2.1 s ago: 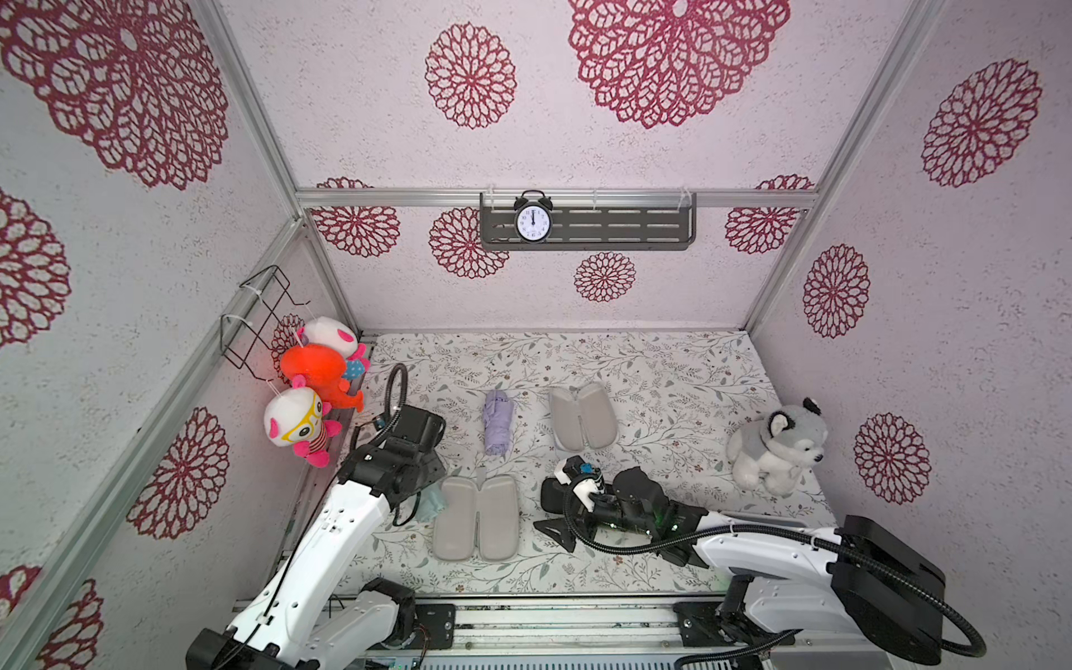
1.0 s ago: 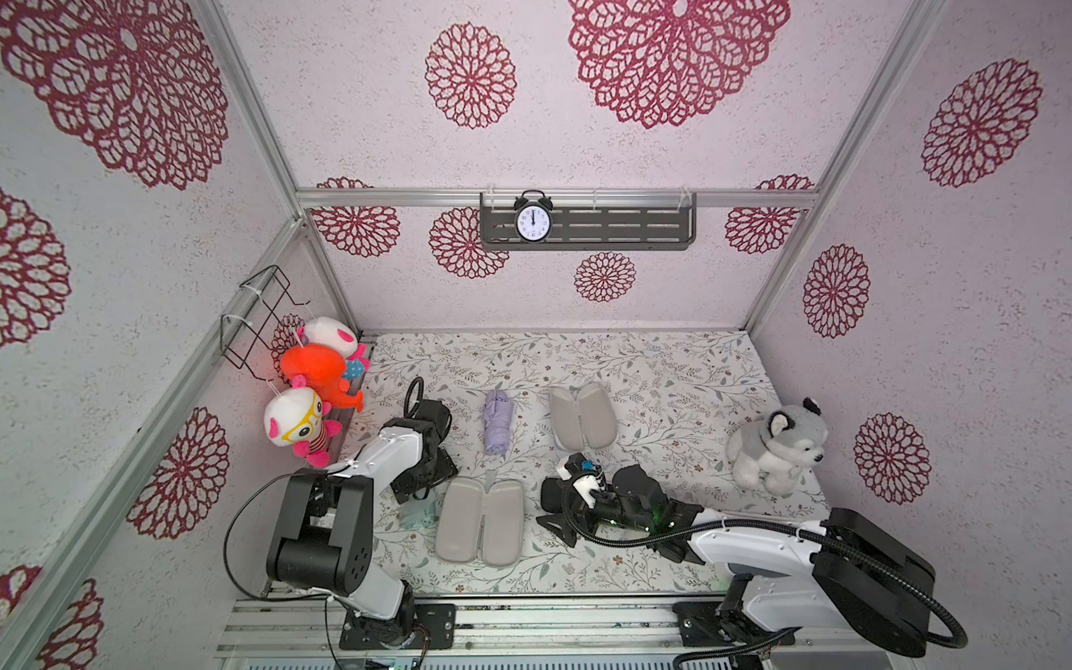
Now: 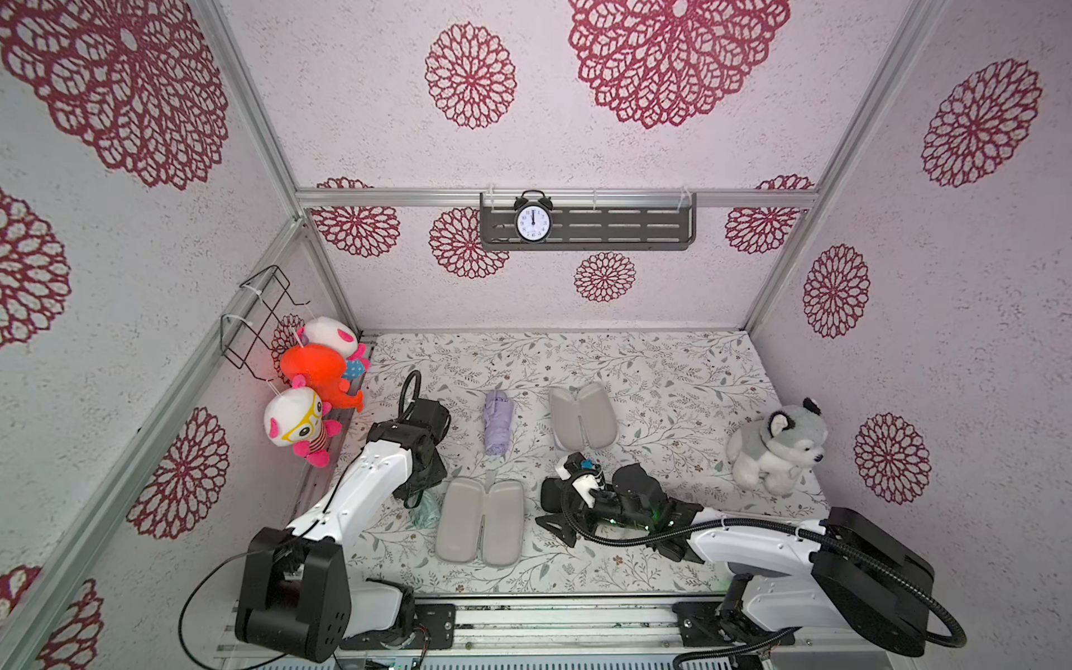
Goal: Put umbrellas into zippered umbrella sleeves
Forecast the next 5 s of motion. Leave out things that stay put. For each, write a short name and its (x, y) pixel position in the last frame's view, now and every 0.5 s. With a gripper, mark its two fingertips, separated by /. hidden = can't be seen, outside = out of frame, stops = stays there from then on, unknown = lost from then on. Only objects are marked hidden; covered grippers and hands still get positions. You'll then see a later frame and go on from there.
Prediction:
mint green folded umbrella: (425, 496) (449, 510) (460, 523) stops
robot's left gripper: (409, 488)/(425, 480) (453, 499)/(470, 497) (454, 512)/(476, 511) (454, 492)/(487, 489) (464, 469)/(489, 465) (473, 471)/(481, 469) (474, 465)/(475, 465) (479, 474)/(482, 474) (474, 493)/(485, 491) (463, 506)/(482, 500) (457, 461)/(476, 452)
robot's right gripper: (537, 520)/(556, 484) (536, 514)/(556, 480) (535, 508)/(557, 477) (534, 507)/(557, 478) (535, 507)/(558, 481) (537, 505)/(561, 480) (522, 502)/(540, 481) (515, 511)/(530, 491) stops

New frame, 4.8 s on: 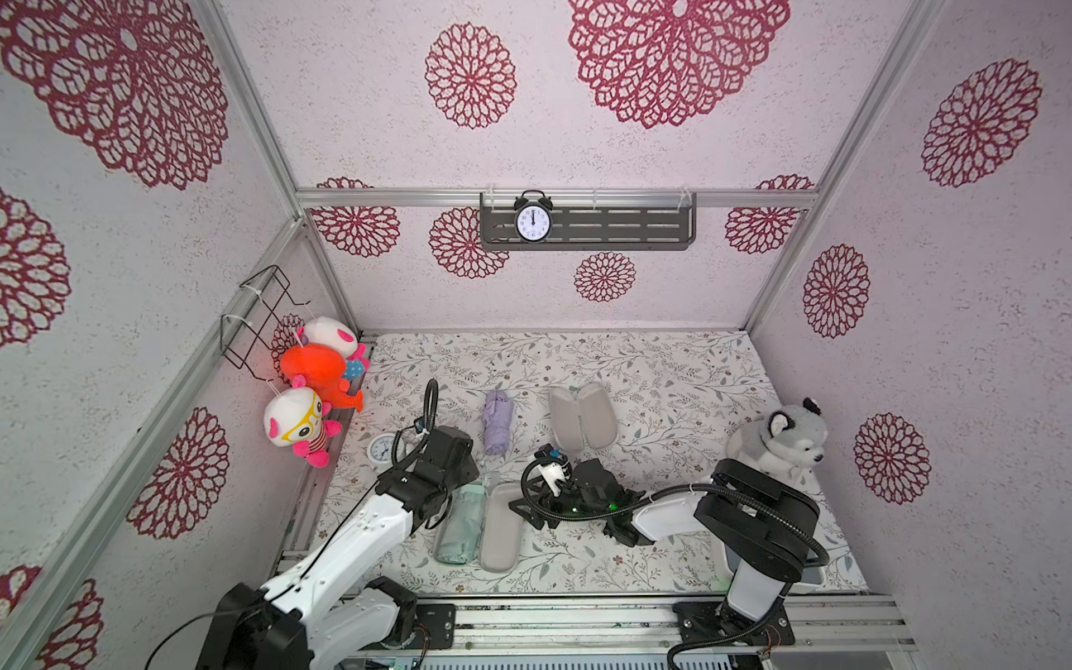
mint green folded umbrella: (462, 523) (462, 523) (462, 523) (462, 523) (461, 525) (462, 529) (465, 534) (464, 543) stops
robot's left gripper: (447, 467)/(469, 457) (473, 458)/(484, 453) (473, 460)/(483, 455) (477, 462)/(478, 462) (479, 462)/(480, 461) (473, 487)/(474, 486) (487, 491)/(488, 491) stops
robot's right gripper: (511, 505)/(527, 485) (513, 505)/(530, 486) (512, 505)/(529, 486) (506, 511)/(524, 493) (501, 520)/(519, 506) (508, 505)/(517, 501) (513, 493)/(522, 489) (504, 495)/(518, 489) (518, 511)/(539, 503) (525, 530)/(544, 523) (506, 516)/(513, 514)

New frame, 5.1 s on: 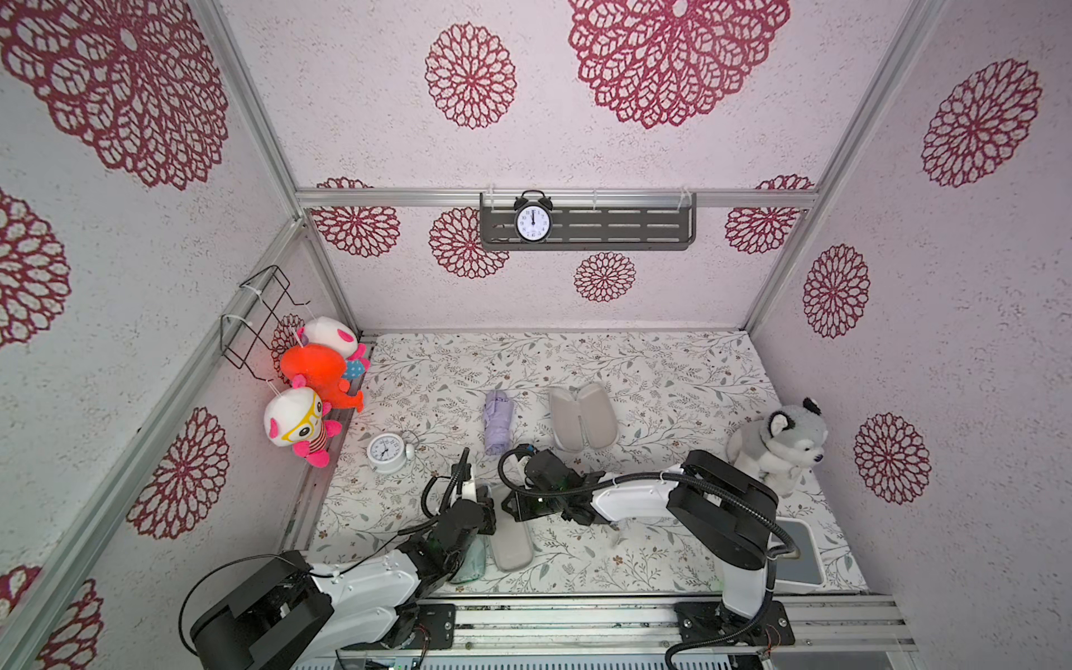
mint green folded umbrella: (469, 543) (479, 518) (479, 518) (477, 521) (477, 523) (474, 524) (473, 523) (475, 523) (483, 523) stops
mint zippered sleeve with grey lining: (489, 536) (498, 509) (497, 510) (492, 514) (489, 518) (487, 519) (485, 519) (488, 519) (501, 518) stops
robot's left gripper: (484, 489)/(485, 489) (493, 472)/(494, 472) (497, 473)/(498, 473) (492, 476)/(493, 476) (489, 478)/(491, 478) (472, 483)/(491, 482) (450, 494)/(479, 485) (436, 510)/(458, 494) (457, 512)/(469, 502) (446, 519)/(463, 506) (450, 469)/(467, 458)
robot's right gripper: (504, 505)/(509, 504) (511, 478)/(515, 478) (505, 479)/(517, 477) (504, 476)/(515, 474) (490, 478)/(499, 476) (487, 479)/(495, 477) (486, 479)/(494, 477) (481, 477)/(491, 475) (509, 486)/(526, 479) (501, 469)/(506, 467) (505, 483)/(510, 480)

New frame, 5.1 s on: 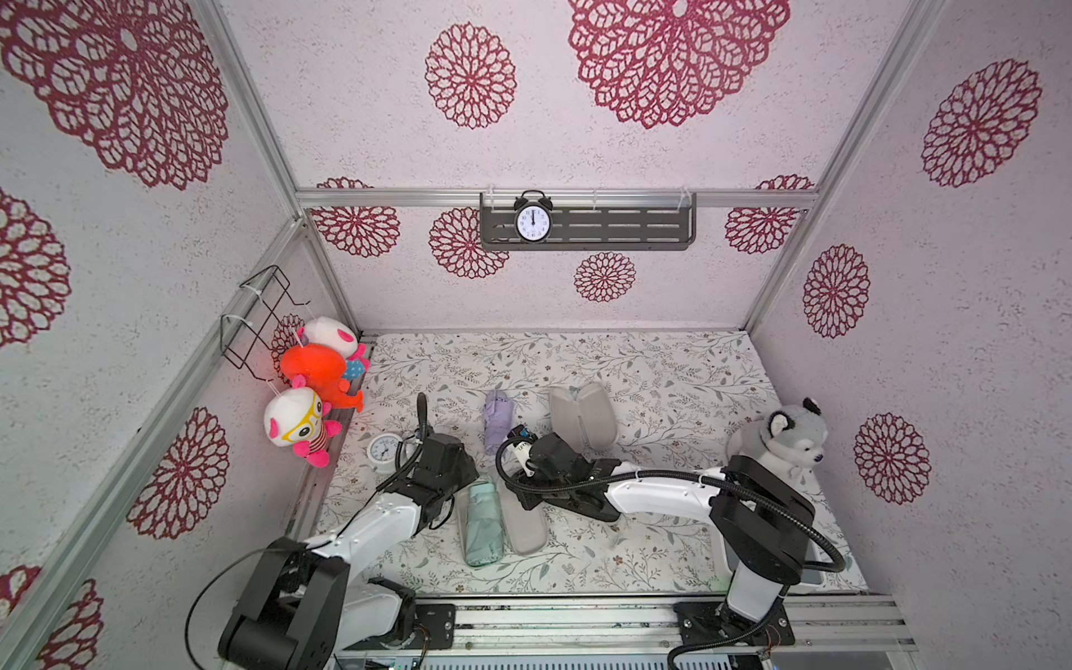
robot's left gripper: (454, 470)/(472, 460) (462, 474)/(476, 467) (461, 479)/(474, 473) (462, 475)/(478, 467) (475, 475)/(476, 474) (470, 462)/(471, 462) (466, 478)/(484, 469) (466, 479)/(486, 471) (460, 499)/(503, 490) (454, 512)/(492, 506) (447, 507)/(488, 501)
robot's right gripper: (507, 484)/(512, 481) (512, 487)/(517, 484) (518, 486)/(525, 481) (522, 483)/(528, 479) (525, 480)/(532, 476) (527, 478)/(533, 474) (527, 477)/(535, 473) (529, 479)/(539, 473) (528, 470)/(538, 464) stops

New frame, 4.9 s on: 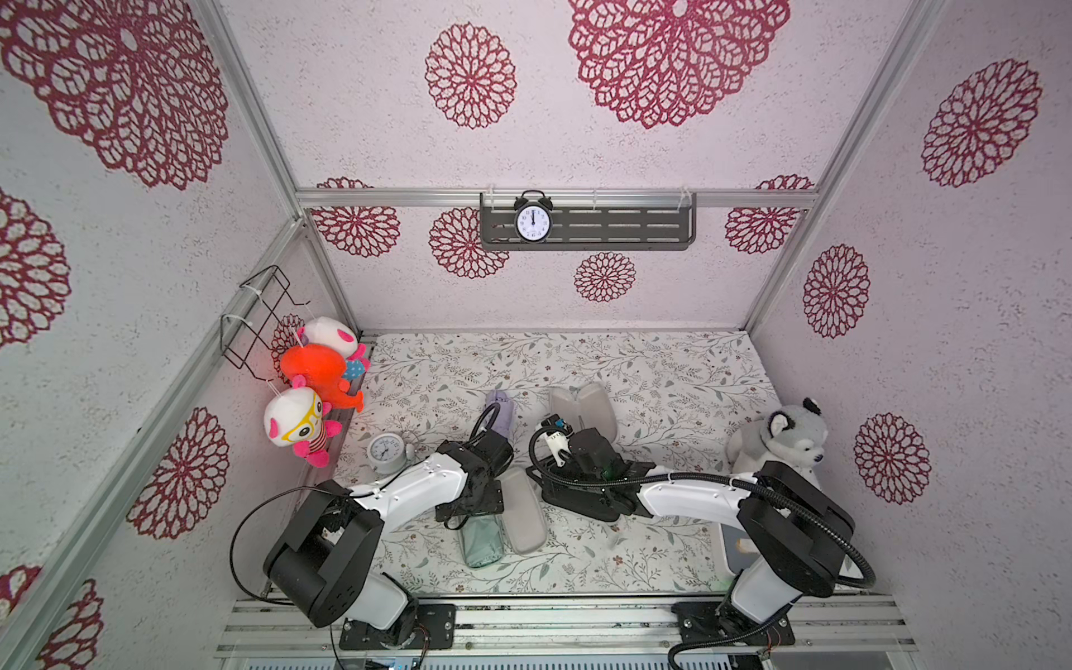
robot's left gripper: (450, 512)/(490, 506) (447, 482)/(474, 473) (463, 478)/(476, 474) (470, 470)/(471, 470) (472, 474)/(473, 474) (484, 485)/(485, 485) (484, 486)/(485, 486) (482, 484)/(492, 482) (460, 467)/(482, 461) (472, 468)/(488, 464) (485, 468)/(486, 468)

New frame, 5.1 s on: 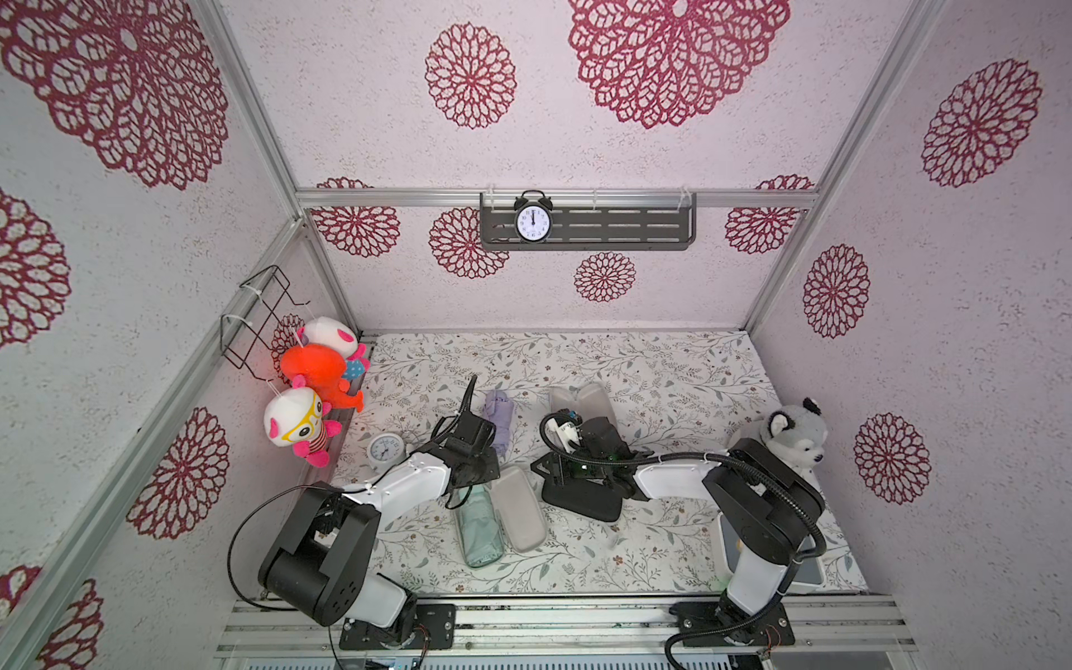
robot's left gripper: (485, 468)/(486, 467) (488, 469)/(491, 469) (498, 468)/(502, 468) (496, 472)/(499, 472) (494, 472)/(496, 472) (494, 472)/(500, 472) (477, 464)/(511, 463) (444, 507)/(471, 490) (456, 508)/(476, 493) stops
robot's right gripper: (532, 466)/(543, 463) (534, 479)/(544, 475) (535, 504)/(548, 498) (528, 507)/(540, 503) (520, 486)/(522, 485) (516, 479)/(517, 478) (513, 476)/(514, 475) (510, 476)/(512, 475) (502, 478)/(506, 476) (482, 483)/(491, 477) (475, 489)/(484, 482)

